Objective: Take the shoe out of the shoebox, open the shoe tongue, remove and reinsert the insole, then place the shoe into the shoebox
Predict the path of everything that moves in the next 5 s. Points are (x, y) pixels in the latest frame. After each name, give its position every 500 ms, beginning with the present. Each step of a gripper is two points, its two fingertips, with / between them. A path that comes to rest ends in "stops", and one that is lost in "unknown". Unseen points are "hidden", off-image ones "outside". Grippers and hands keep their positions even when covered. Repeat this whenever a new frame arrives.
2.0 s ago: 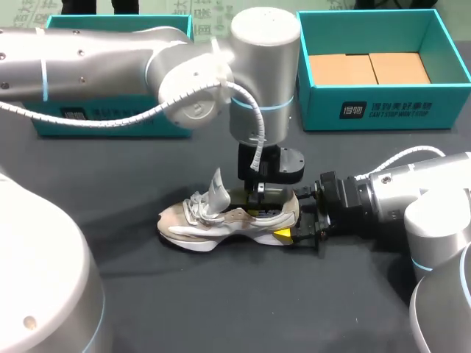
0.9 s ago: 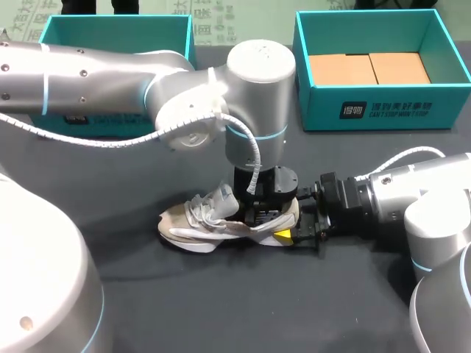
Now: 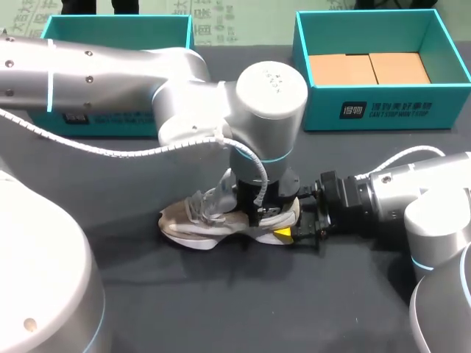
black and blue insole: (231, 221) (230, 219) (230, 213) (230, 207) (235, 202) (245, 202) (247, 203) (247, 203) (247, 203) (247, 203) (251, 199)
robot's left gripper: (248, 214)/(248, 218) (246, 213)/(246, 214) (239, 203)/(239, 204) (238, 199)/(238, 199) (249, 189)/(249, 190) (265, 186)/(266, 195) (263, 189)/(265, 213) (262, 184)/(269, 214) (269, 189)/(275, 210) (272, 189)/(276, 201) (280, 189)/(281, 191)

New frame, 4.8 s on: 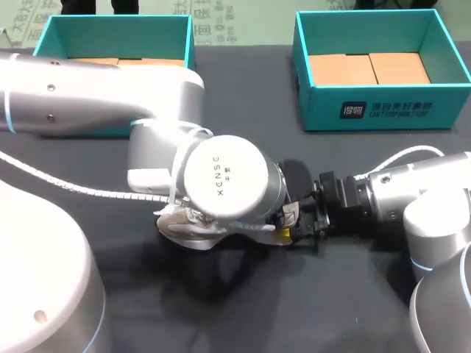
black and blue insole: (247, 202) (257, 194) (274, 183) (294, 170) (296, 155) (293, 140) (280, 116) (266, 91) (251, 72) (238, 77) (229, 85)
robot's left gripper: (275, 193)/(276, 195) (286, 180)/(287, 182) (304, 176)/(304, 178) (327, 158)/(327, 160) (322, 157)/(322, 159) (321, 119)/(322, 121) (293, 119)/(293, 121) (291, 62)/(292, 64) (273, 39)/(273, 40) (256, 40)/(256, 42) (230, 56)/(230, 57)

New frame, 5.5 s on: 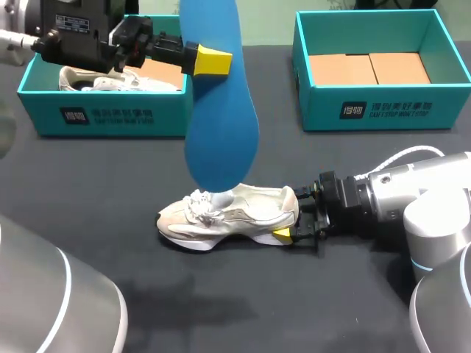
robot's right gripper: (275, 233)/(274, 204) (279, 235)/(278, 204) (293, 238)/(292, 206) (302, 228)/(303, 197) (304, 227)/(305, 195) (284, 216)/(291, 186) (281, 214)/(288, 184) (275, 209)/(280, 178) (266, 203)/(271, 172) (260, 200)/(262, 170) (260, 204)/(261, 176)

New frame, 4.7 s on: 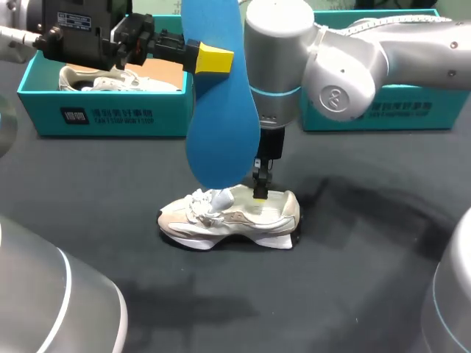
beige and white sneaker: (230, 218) (230, 218) (230, 218) (230, 216) (231, 213) (231, 209) (234, 207) (238, 205) (243, 211) (248, 220) (251, 222)
robot's right gripper: (260, 201)/(262, 172) (257, 206)/(258, 178) (252, 204)/(252, 191) (251, 202)/(251, 200) (252, 200)/(252, 199) (256, 198)/(257, 196) (255, 200)/(257, 199) (257, 196)/(259, 195) (262, 211)/(264, 210) (268, 221)/(271, 220) (270, 227)/(273, 227)

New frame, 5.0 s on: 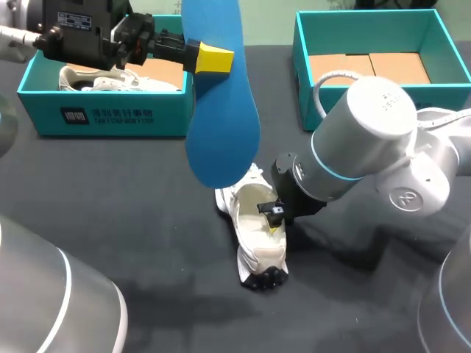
black and blue insole: (219, 91) (219, 91) (219, 91) (219, 91) (219, 91) (219, 91) (220, 90) (217, 78) (213, 65) (212, 67) (211, 80)
robot's left gripper: (233, 58)/(233, 59) (233, 58)/(233, 59) (233, 58)/(233, 59) (233, 58)/(233, 59) (233, 58)/(233, 59) (233, 58)/(233, 59) (233, 58)/(233, 59) (231, 55)/(231, 57) (227, 48)/(227, 51) (225, 63)/(225, 66) (219, 76)/(219, 79)
robot's right gripper: (270, 227)/(273, 227) (271, 229)/(273, 229) (255, 221)/(280, 222) (265, 210)/(298, 213) (273, 193)/(303, 201) (293, 180)/(315, 190) (292, 163)/(308, 178) (293, 148)/(304, 168) (292, 144)/(301, 164) (293, 132)/(298, 157) (294, 120)/(296, 148)

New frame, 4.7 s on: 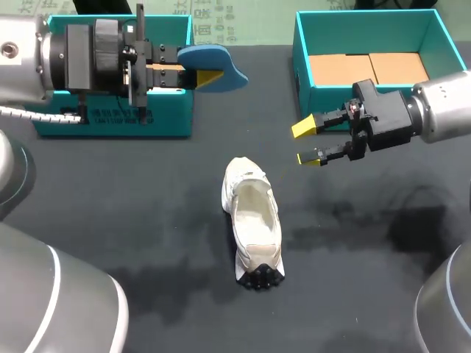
black and blue insole: (212, 68) (210, 87) (207, 100) (211, 118) (225, 133) (241, 142) (253, 141) (261, 139) (264, 139) stops
robot's left gripper: (224, 66)/(224, 70) (220, 91)/(220, 94) (217, 115)/(217, 117) (225, 144)/(225, 146) (234, 157)/(234, 158) (257, 163)/(256, 165) (269, 159)/(269, 160) (279, 157)/(278, 158) (282, 157)/(282, 158) (283, 158)/(282, 159) (281, 153)/(278, 161)
robot's right gripper: (293, 132)/(298, 157) (291, 118)/(291, 147) (287, 115)/(286, 146) (287, 115)/(286, 146) (287, 115)/(286, 146) (272, 110)/(272, 140) (260, 121)/(260, 140) (257, 124)/(257, 134) (260, 126)/(260, 132) (265, 127)/(265, 134) (266, 130)/(266, 133)

